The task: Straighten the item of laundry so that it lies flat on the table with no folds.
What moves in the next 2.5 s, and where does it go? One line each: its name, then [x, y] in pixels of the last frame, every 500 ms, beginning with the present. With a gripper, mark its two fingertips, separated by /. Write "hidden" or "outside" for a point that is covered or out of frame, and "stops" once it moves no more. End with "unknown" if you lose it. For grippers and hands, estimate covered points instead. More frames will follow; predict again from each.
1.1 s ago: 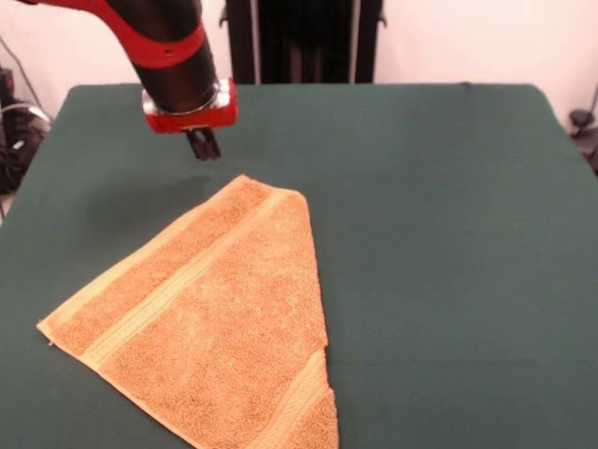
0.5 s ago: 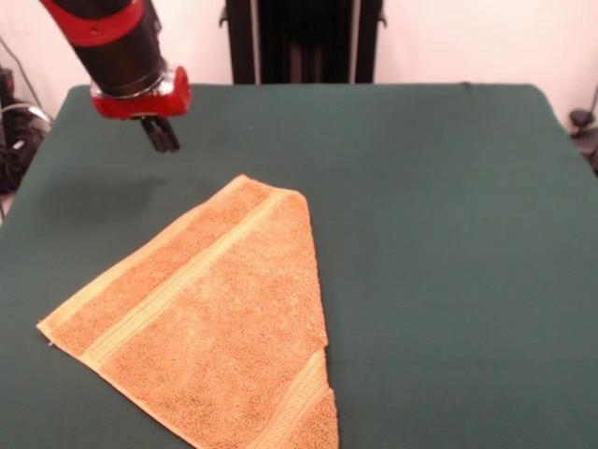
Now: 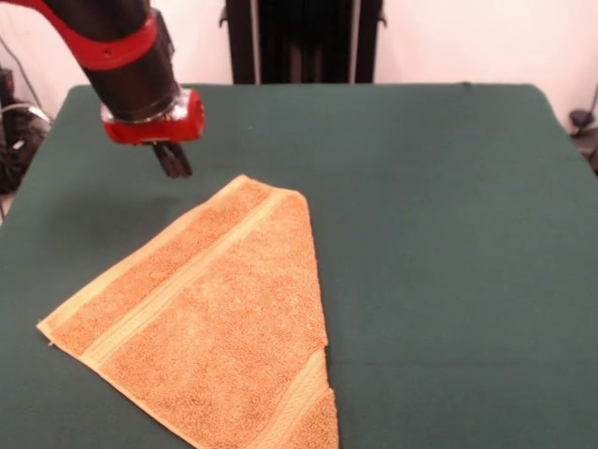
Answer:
gripper: [175, 177]/[188, 175] [190, 209]/[204, 207] [194, 233]/[208, 231] [191, 236]/[205, 234] stops

